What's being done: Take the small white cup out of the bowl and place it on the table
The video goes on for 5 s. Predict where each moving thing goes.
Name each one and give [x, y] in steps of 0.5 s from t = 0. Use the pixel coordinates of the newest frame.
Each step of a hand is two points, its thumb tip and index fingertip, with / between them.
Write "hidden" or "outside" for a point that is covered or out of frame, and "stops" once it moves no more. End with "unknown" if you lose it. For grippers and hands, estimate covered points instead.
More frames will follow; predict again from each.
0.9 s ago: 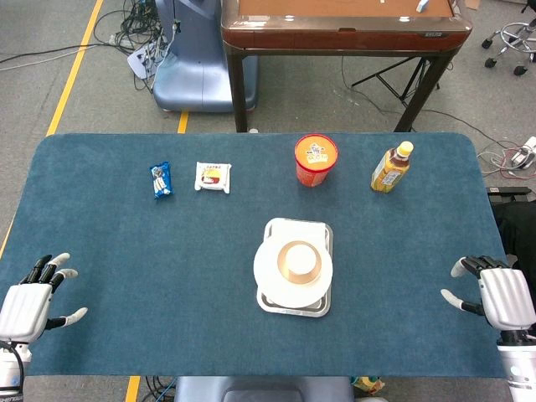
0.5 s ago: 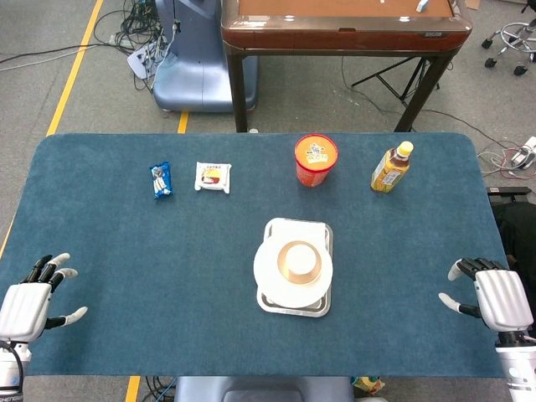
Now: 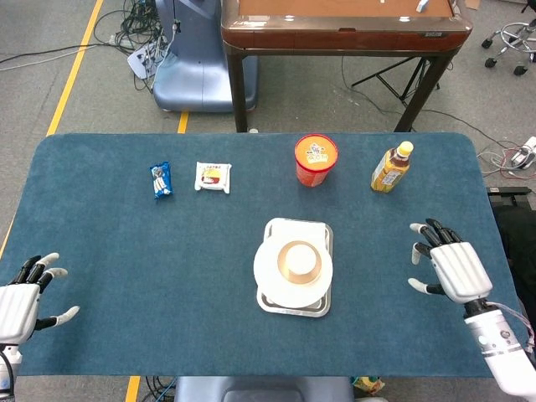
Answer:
small white cup: [301, 260] [301, 260] [301, 260] [301, 260] [301, 260] [301, 260] [301, 260] [302, 260] [305, 258] [309, 251] [326, 248]
left robot hand: [79, 307]/[67, 273] [72, 308]/[59, 274] [70, 308]/[57, 274] [68, 308]/[54, 273] stops
right robot hand: [410, 281]/[415, 263] [363, 256]/[366, 248] [340, 266]/[336, 255] [323, 272]/[315, 257] [316, 274]/[305, 257] [312, 274]/[301, 258] [311, 274]/[301, 258] [311, 273]/[303, 259] [311, 271]/[303, 258] [313, 266]/[304, 252] [327, 265]/[315, 249]

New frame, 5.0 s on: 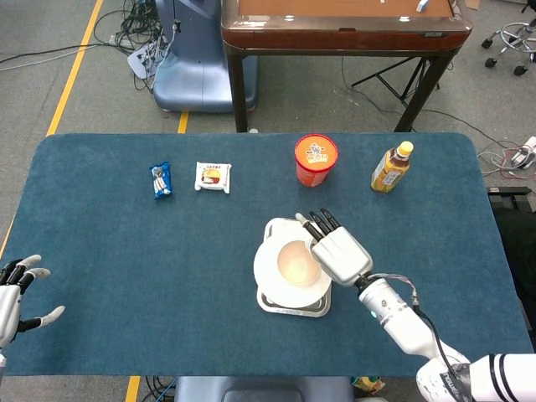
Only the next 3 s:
small white cup: [327, 248] [353, 267] [377, 288] [383, 306] stops
left robot hand: [64, 307]/[50, 273] [66, 308]/[52, 274] [67, 308]/[54, 274] [69, 309]/[55, 275] [69, 309]/[56, 275] [72, 311]/[60, 276] [74, 312]/[62, 277]
right robot hand: [328, 265]/[317, 249] [351, 287]/[342, 267] [373, 306]/[366, 287] [379, 324]/[374, 303] [386, 330]/[377, 301] [403, 311]/[398, 282] [412, 301]/[410, 271]

